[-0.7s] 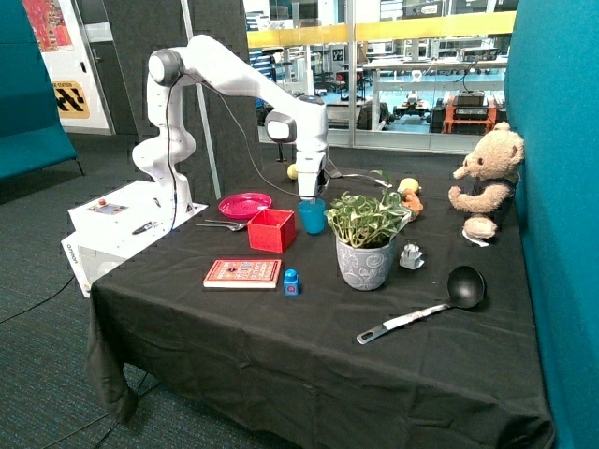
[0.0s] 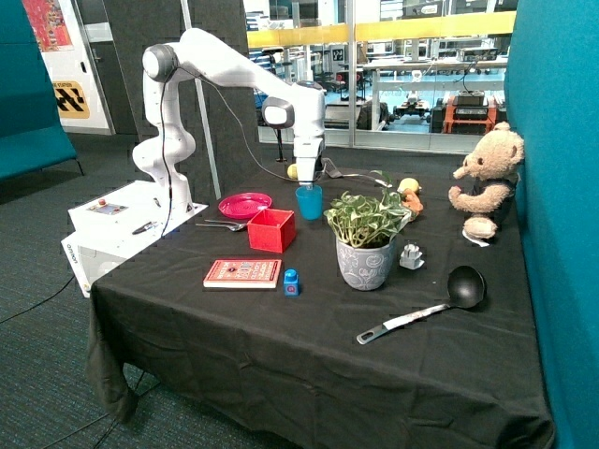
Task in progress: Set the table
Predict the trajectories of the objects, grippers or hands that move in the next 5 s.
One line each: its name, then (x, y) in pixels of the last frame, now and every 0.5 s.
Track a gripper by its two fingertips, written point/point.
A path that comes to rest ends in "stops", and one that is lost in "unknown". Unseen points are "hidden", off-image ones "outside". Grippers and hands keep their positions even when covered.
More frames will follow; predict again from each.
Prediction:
blue plastic cup: (309, 202) (303, 197) (297, 194) (291, 192) (285, 192) (281, 195) (281, 198) stops
gripper: (310, 188)/(310, 188) (304, 183)/(304, 183) (298, 180)/(298, 180) (291, 179)/(291, 179) (285, 180)/(285, 180) (281, 184)/(281, 184) (282, 186)/(282, 186) (283, 189)/(283, 189) stops

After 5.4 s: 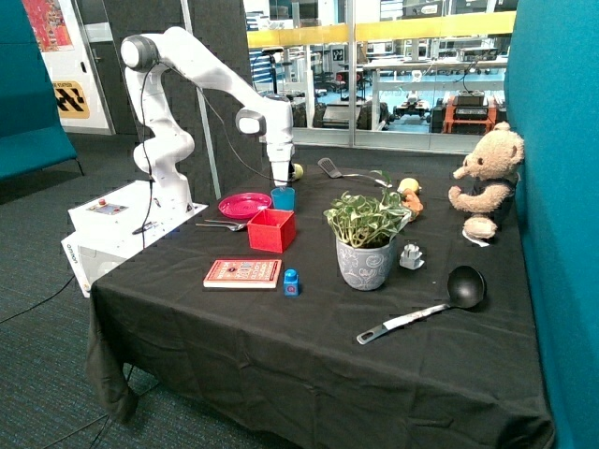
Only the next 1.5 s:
gripper: (283, 192)/(284, 187) (283, 189)/(284, 181) (281, 180)/(281, 172) (277, 174)/(277, 168)

